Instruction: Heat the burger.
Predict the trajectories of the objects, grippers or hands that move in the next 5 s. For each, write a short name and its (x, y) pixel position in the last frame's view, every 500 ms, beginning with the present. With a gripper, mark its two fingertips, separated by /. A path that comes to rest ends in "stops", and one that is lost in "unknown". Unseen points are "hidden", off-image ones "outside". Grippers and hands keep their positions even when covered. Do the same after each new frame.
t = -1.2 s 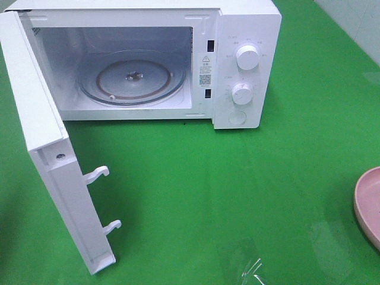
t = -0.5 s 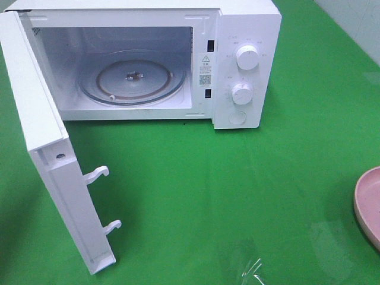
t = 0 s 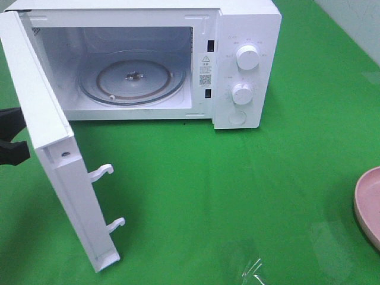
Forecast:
white microwave door: (55, 137) (85, 119) (102, 105) (116, 87) (120, 75) stops
black robot gripper: (28, 115)/(28, 151) (62, 129)/(65, 166) (92, 110)/(100, 141) (120, 91)/(132, 115) (156, 77)/(171, 97) (186, 77)/(204, 93) (195, 90)/(217, 101) (157, 141)/(202, 160) (82, 168)/(143, 186) outside outside

